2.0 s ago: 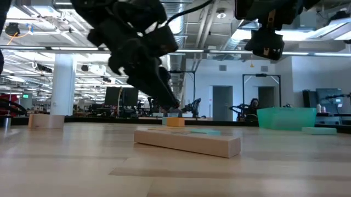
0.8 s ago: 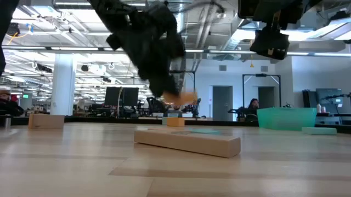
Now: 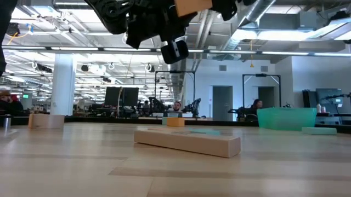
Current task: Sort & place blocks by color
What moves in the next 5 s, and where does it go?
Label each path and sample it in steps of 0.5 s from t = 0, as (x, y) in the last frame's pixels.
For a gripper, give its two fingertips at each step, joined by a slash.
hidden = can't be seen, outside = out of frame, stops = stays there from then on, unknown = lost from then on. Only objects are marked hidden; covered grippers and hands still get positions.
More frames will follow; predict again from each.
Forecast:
orange rectangular block: (193, 4) (245, 2) (287, 1) hidden hidden hidden hidden hidden hidden hidden hidden
long wooden block: (187, 143) (187, 143) (187, 143) (187, 143) (187, 143) (187, 143) (187, 143) (187, 143) (187, 143) (176, 116) (120, 58)
robot's left gripper: (193, 11)/outside (200, 8)/outside (172, 66)/(171, 45) (142, 102)/(143, 98) (138, 102)/(140, 97) (134, 79)/(135, 73) (131, 69)/(131, 55) (187, 62)/(174, 47) (222, 127)/(205, 129) (203, 149)/(192, 153) (138, 45)/(135, 34)
robot's right gripper: outside/(198, 7) (196, 8)/(195, 10) outside outside outside outside outside outside outside outside outside

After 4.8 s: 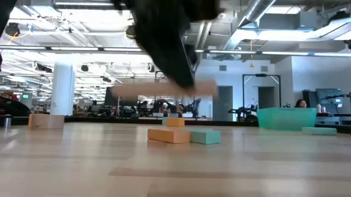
long wooden block: (165, 90) (54, 10) (107, 14) (145, 32) (165, 30) (181, 21) (185, 20) (204, 30) (245, 59) (279, 84) (281, 96)
robot's left gripper: (189, 95)/(185, 90) (81, 30)/(77, 22) (126, 15)/(127, 10) (160, 35)/(160, 28) (182, 33)/(180, 26) (195, 26)/(193, 18) (199, 23)/(198, 14) (204, 24)/(201, 9) (182, 48)/(182, 36) (149, 82)/(153, 78) (150, 82)/(153, 79)
robot's right gripper: outside (337, 46)/(317, 61) (270, 44)/(268, 56) (213, 3)/(213, 16) (200, 4)/(197, 15) (201, 8)/(195, 18) (203, 11)/(198, 18) (205, 19)/(204, 20) (241, 58)/(241, 59) (284, 72)/(286, 72) (278, 86)/(280, 85)

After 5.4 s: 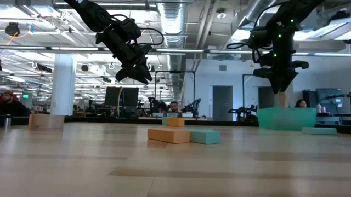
robot's left gripper: (148, 83)/(151, 81) (149, 83)/(152, 80) (149, 85)/(152, 82) (121, 97)/(126, 93) (68, 99)/(70, 97) (42, 100)/(53, 102) (24, 115)/(41, 118) (34, 126)/(53, 127) (39, 126)/(56, 127) (69, 119)/(76, 119) (165, 47)/(165, 41)
robot's right gripper: (274, 93)/(281, 92) (262, 76)/(274, 76) (241, 60)/(249, 65) (238, 66)/(245, 73) (233, 64)/(239, 71) (230, 62)/(236, 69) (231, 62)/(237, 69) (231, 62)/(237, 69) (231, 63)/(237, 69) (231, 63)/(237, 69) (211, 31)/(212, 41)

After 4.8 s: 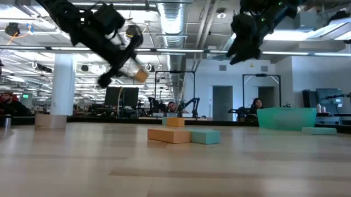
small orange cube: (141, 76) (170, 36) (184, 21) (189, 22) (283, 30) hidden hidden hidden hidden hidden hidden
robot's left gripper: (142, 84)/(146, 79) (175, 31)/(174, 25) (194, 24)/(193, 17) (194, 28)/(192, 16) (175, 77)/(179, 61) (175, 78)/(181, 67) (179, 72)/(183, 61) (176, 78)/(181, 67) (155, 101)/(163, 96) (168, 103)/(177, 100) (185, 105)/(180, 107)
robot's right gripper: (226, 56)/(230, 64) (195, 5)/(194, 16) (183, 16)/(182, 26) (184, 20)/(183, 24) (263, 31)/(262, 42) outside outside outside (282, 40)/(287, 71) (265, 52)/(271, 76) (268, 51)/(272, 75)

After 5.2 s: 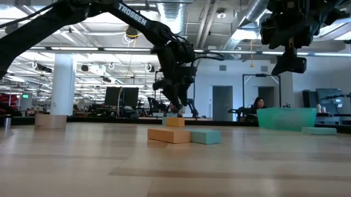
orange rectangular block: (175, 122) (175, 122) (182, 92) (188, 62) (201, 30) (208, 20) (209, 19) (219, 17) (231, 15) hidden hidden
robot's left gripper: (185, 105)/(179, 107) (177, 116)/(169, 118) (174, 124)/(169, 125) (183, 81)/(181, 76) (201, 29)/(198, 20) (207, 26)/(204, 16) (211, 22)/(207, 12) (212, 23)/(207, 11) (192, 76)/(193, 62) (177, 81)/(179, 72) (176, 80)/(177, 72)
robot's right gripper: (269, 49)/(273, 75) (273, 42)/(278, 71) (272, 42)/(278, 70) (253, 30)/(248, 55) (222, 15)/(216, 26) outside/(207, 16) (217, 9)/(206, 24) (213, 14)/(209, 20) (269, 8)/(263, 22) outside outside

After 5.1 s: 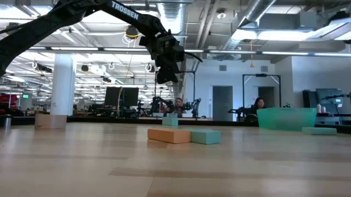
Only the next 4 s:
flat green block: (319, 131) (319, 131) (319, 131) (319, 131) (319, 131) (319, 131) (299, 111) (275, 85) (250, 60)
robot's left gripper: (176, 80)/(177, 73) (176, 81)/(177, 73) (178, 80)/(179, 72) (170, 81)/(171, 73) (168, 81)/(169, 73) (164, 77)/(165, 68) (164, 77)/(165, 69) (165, 77)/(166, 69) (149, 59)/(151, 52)
robot's right gripper: outside outside outside (291, 77)/(281, 89) (283, 96)/(277, 102) (323, 114)/(307, 113) (327, 133)/(308, 130) (316, 130)/(309, 129) (250, 60)/(246, 64)

